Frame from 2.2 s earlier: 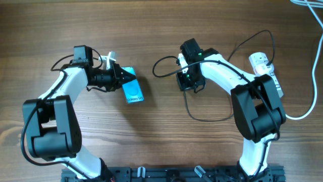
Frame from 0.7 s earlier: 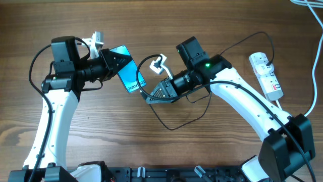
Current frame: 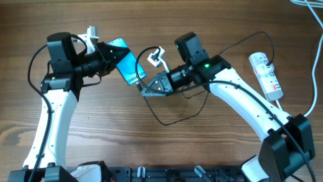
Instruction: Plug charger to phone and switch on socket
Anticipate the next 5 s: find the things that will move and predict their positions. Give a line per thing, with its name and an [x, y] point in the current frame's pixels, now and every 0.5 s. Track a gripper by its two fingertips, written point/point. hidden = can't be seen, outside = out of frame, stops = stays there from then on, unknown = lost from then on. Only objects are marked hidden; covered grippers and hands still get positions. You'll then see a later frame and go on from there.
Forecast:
Galaxy smartphone with blue screen: [126, 61] [124, 59] [122, 59] [121, 60] [121, 61] [124, 66] [134, 77] [143, 87] [148, 94] [155, 88] [157, 80]
black charging cable: [207, 85] [207, 84] [207, 84] [207, 83] [207, 83] [207, 85] [206, 90] [206, 94] [209, 96] [211, 94] [211, 92]
robot's left gripper: [129, 52]/[129, 51] [129, 50]/[129, 49] [123, 49]/[123, 49] [125, 51]/[125, 50] [124, 50]/[124, 50] [126, 52]/[126, 52] [135, 59]/[135, 58] [151, 81]/[152, 81] [150, 85]/[151, 85] [152, 86]/[152, 86] [162, 65]/[162, 65]
robot's right gripper: [142, 93]/[142, 93] [142, 93]/[142, 93] [141, 92]/[142, 92] [141, 92]/[141, 92] [140, 90]/[140, 90] [140, 89]/[140, 89] [138, 86]/[146, 85] [171, 67]/[193, 65] [173, 66]/[195, 64] [173, 65]/[195, 64] [158, 84]/[162, 79]

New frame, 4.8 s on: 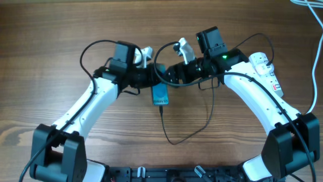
Galaxy smartphone with blue screen: [159, 84] [153, 74] [152, 72] [156, 73] [152, 84] stops
black charging cable: [212, 93] [208, 90] [209, 89] [211, 88] [212, 90] [213, 91] [215, 91] stops
robot's left gripper: [164, 78]/[165, 77] [164, 68]/[164, 68] [163, 66]/[163, 66] [148, 56]/[150, 57] [104, 61]/[120, 50] stops
robot's right gripper: [160, 81]/[173, 74] [156, 80]/[157, 79] [152, 80]/[153, 80] [158, 79]/[158, 79] [152, 91]/[153, 91] [152, 92]/[154, 92] [152, 90]/[155, 90] [145, 86]/[157, 87] [146, 80]/[162, 84] [146, 81]/[166, 82] [144, 95]/[164, 95]

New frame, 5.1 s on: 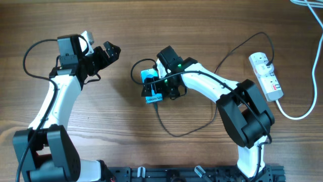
robot's right gripper: [143, 96]/[163, 96] [143, 95]/[162, 96] [142, 95]/[161, 96] [143, 95]/[163, 96] [214, 44]/[234, 55] [280, 65]/[299, 85] [285, 67]/[305, 85] [275, 75]/[294, 90] [274, 73]/[293, 89] [272, 75]/[291, 90] [273, 61]/[292, 77]

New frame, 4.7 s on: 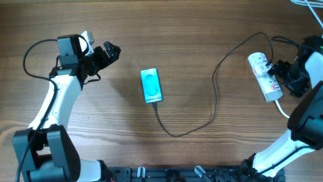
robot's left gripper: [103, 61]/[120, 50] [103, 61]/[120, 50] [103, 61]/[120, 50] [103, 61]/[120, 50] [103, 61]/[120, 50] [103, 61]/[120, 50] [103, 61]/[120, 50] [92, 49]/[112, 39] [112, 119]/[128, 108] [110, 112]/[127, 106] [109, 116]/[126, 110]
robot's right gripper: [272, 77]/[292, 92] [276, 52]/[296, 67] stops

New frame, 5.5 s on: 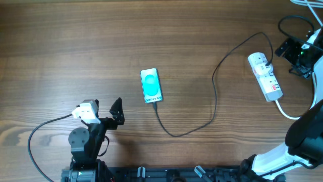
black charging cable: [216, 90] [216, 90] [215, 91] [215, 91] [215, 91] [215, 92] [215, 92] [214, 93] [212, 95] [207, 97] [204, 98]
robot's right gripper: [277, 50]/[297, 65] [277, 50]/[297, 65] [277, 50]/[297, 65] [277, 50]/[297, 65] [271, 48]/[291, 62] [253, 43]/[275, 54] [253, 43]/[275, 54] [251, 47]/[273, 58] [245, 57]/[265, 67] [245, 66]/[266, 76] [237, 67]/[261, 72]

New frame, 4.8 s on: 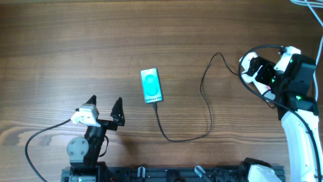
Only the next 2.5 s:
robot's right gripper: [252, 60]/[276, 69] [226, 85]/[249, 87] [224, 96]/[249, 95] [228, 95]/[256, 90] stops

